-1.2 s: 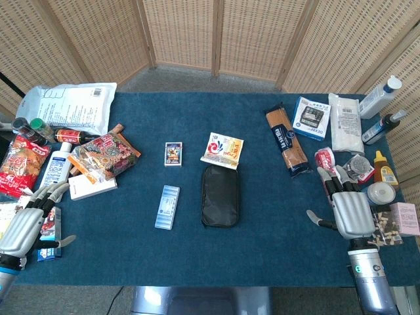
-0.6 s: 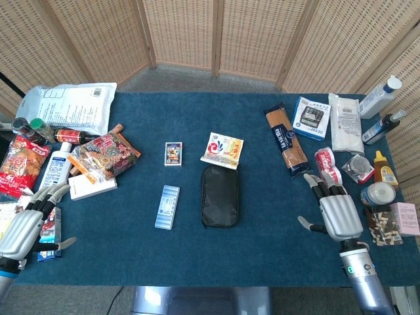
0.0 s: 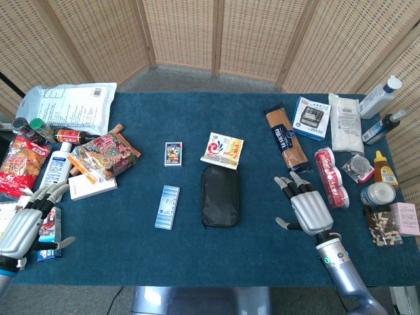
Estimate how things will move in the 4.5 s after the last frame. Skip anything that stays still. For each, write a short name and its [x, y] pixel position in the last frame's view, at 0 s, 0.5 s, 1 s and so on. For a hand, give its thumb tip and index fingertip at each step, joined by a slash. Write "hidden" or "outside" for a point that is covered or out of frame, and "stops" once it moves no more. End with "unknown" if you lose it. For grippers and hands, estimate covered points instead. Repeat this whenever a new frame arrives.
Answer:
left robot hand: [75, 238]/[69, 185] [77, 238]/[72, 186] [73, 240]/[68, 187] [73, 240]/[68, 187] [70, 242]/[64, 188] [67, 242]/[59, 189] [65, 242]/[56, 188] [62, 242]/[52, 188] stops
right robot hand: [276, 219]/[276, 178] [261, 208]/[257, 168] [246, 195]/[240, 157] [234, 184]/[226, 147] [228, 179]/[220, 144] [226, 174]/[216, 140] [225, 169]/[214, 135] [223, 164]/[213, 131] [224, 160]/[218, 135] [225, 155]/[224, 139]

